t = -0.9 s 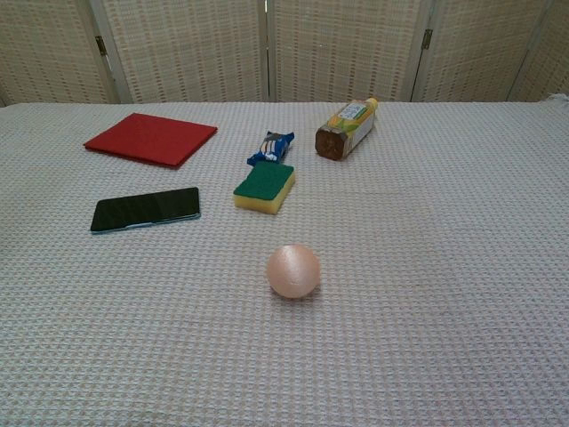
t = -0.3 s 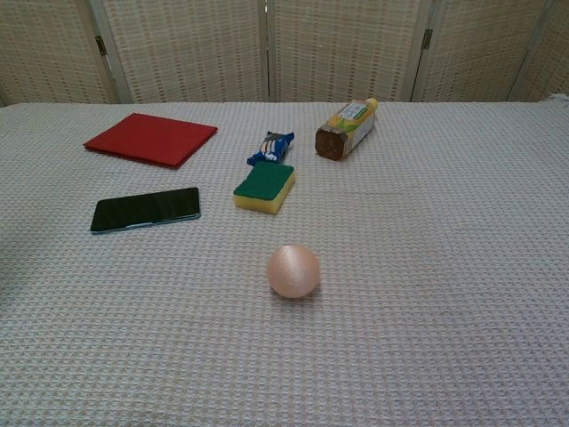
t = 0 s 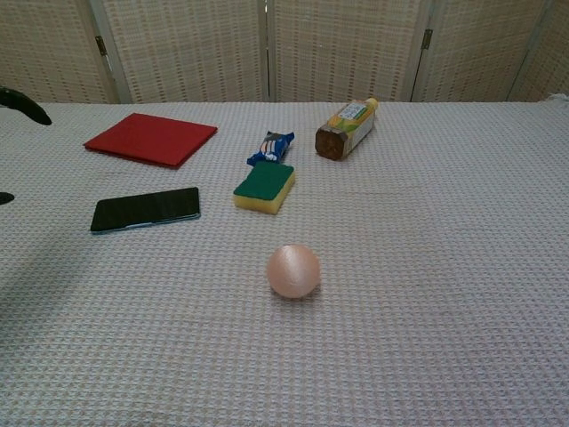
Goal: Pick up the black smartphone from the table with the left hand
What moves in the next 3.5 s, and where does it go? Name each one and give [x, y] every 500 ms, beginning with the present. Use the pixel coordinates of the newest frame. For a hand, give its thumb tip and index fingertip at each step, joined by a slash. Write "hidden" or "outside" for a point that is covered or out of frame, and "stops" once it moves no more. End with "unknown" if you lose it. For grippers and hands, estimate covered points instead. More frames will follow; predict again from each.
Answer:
black smartphone with blue back: [147, 209] [147, 209] [147, 209] [147, 208] [145, 204] [141, 192] [132, 187] [124, 188]
left robot hand: [13, 197]/[50, 123] [114, 231]/[145, 177] [133, 238]/[155, 192] [140, 233]/[156, 194] [141, 223]/[152, 196] [132, 200]/[142, 188] [120, 179]/[125, 170] [94, 139]/[113, 119]

